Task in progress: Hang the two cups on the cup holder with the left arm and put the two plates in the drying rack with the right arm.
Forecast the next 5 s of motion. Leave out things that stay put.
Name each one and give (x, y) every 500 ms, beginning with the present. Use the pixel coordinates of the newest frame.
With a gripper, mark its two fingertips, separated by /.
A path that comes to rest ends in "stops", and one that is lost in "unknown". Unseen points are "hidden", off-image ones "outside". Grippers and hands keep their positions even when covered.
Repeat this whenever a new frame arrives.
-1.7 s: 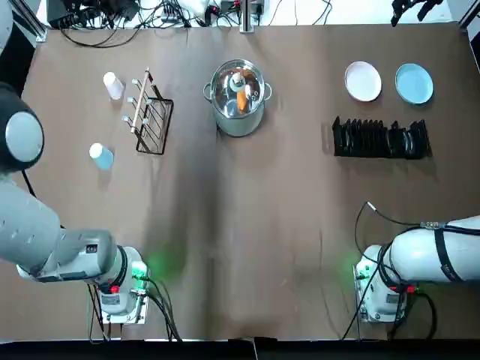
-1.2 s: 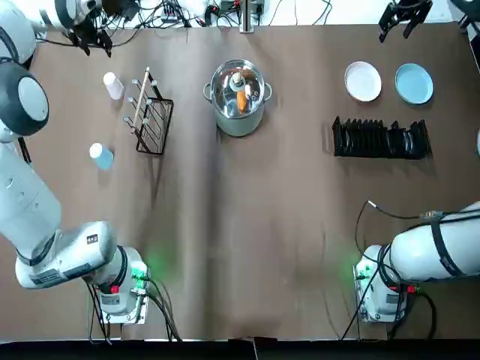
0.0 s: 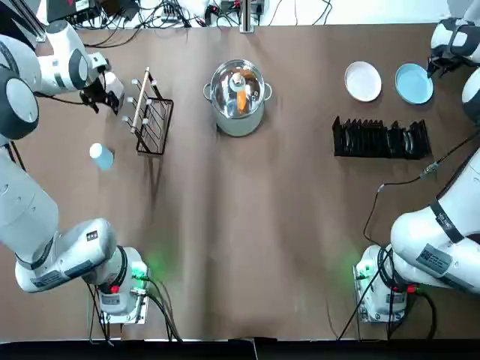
light blue cup: (102, 156) (102, 156) (102, 156) (102, 156) (102, 156) (103, 151) (110, 126) (116, 100) (122, 84) (127, 91) (130, 97)
light blue plate: (414, 83) (414, 83) (414, 83) (408, 83) (405, 75) (412, 66) (417, 86) (422, 107) (423, 122) (415, 124) (413, 126)
left gripper: (97, 112)/(116, 114) (95, 132)/(114, 133) (91, 141)/(111, 143) (90, 149)/(109, 151) (91, 153)/(108, 156) (93, 148)/(109, 151) (99, 124)/(116, 124) (106, 100)/(123, 97) (112, 84)/(130, 79) (117, 92)/(135, 86) (120, 99)/(138, 93)
right gripper: (429, 77)/(439, 77) (426, 90)/(436, 92) (427, 94)/(433, 97) (423, 88)/(427, 91) (424, 71)/(427, 74) (433, 56)/(435, 59) (435, 72)/(437, 74) (437, 88)/(439, 90) (436, 100)/(438, 102) (427, 102)/(429, 103) (423, 105)/(426, 106)

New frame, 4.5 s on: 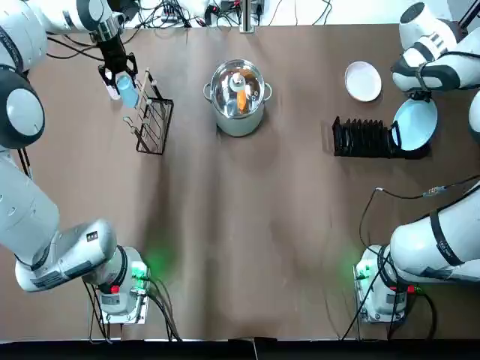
light blue cup: (127, 92) (130, 98) (132, 103) (134, 105) stops
pale pink cup: (114, 85) (114, 85) (114, 85) (114, 85) (114, 85) (114, 85) (114, 85) (113, 85) (114, 83) (121, 74) (128, 65)
light blue plate: (415, 124) (413, 127) (413, 131) stops
pale pink plate: (363, 81) (363, 81) (363, 81) (363, 81) (363, 81) (363, 81) (363, 81) (364, 81) (368, 82) (386, 87) (403, 93)
left gripper: (118, 92)/(135, 86) (121, 99)/(138, 93) (123, 104)/(140, 98) (122, 106)/(143, 98) (114, 98)/(137, 91) (101, 84)/(123, 79) (95, 77)/(116, 73) (101, 85)/(119, 83) (105, 84)/(120, 81) (111, 75)/(127, 71) (118, 67)/(134, 62)
right gripper: (426, 102)/(428, 103) (423, 105)/(425, 106) (419, 108)/(427, 103) (414, 100)/(424, 92) (402, 92)/(412, 86) (387, 89)/(397, 88) (376, 87)/(384, 90) (376, 87)/(381, 90) (383, 85)/(385, 87) (402, 82)/(404, 84) (421, 78)/(423, 80)

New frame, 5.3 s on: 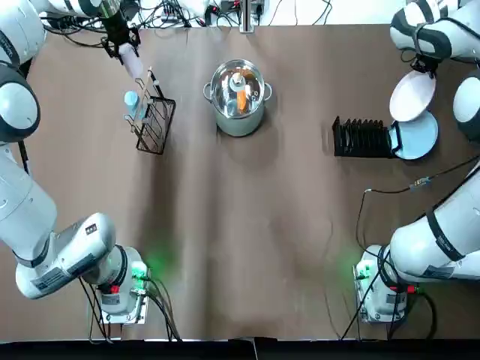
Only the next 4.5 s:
pale pink cup: (131, 61) (133, 67) (134, 74) (137, 80) (142, 88) stops
pale pink plate: (413, 95) (408, 106) (403, 116) (398, 125) (396, 129) stops
left gripper: (121, 62)/(138, 56) (123, 69)/(140, 63) (124, 76)/(142, 69) (123, 76)/(142, 69) (112, 54)/(134, 47) (102, 42)/(126, 38) outside outside outside outside
right gripper: (431, 76)/(433, 78) (425, 86)/(427, 88) (418, 96)/(420, 97) (412, 104)/(414, 106) (408, 108)/(412, 107) (402, 107)/(411, 100) (385, 85)/(396, 81) (375, 57)/(389, 56) (380, 33)/(402, 32) (385, 11)/(413, 10)

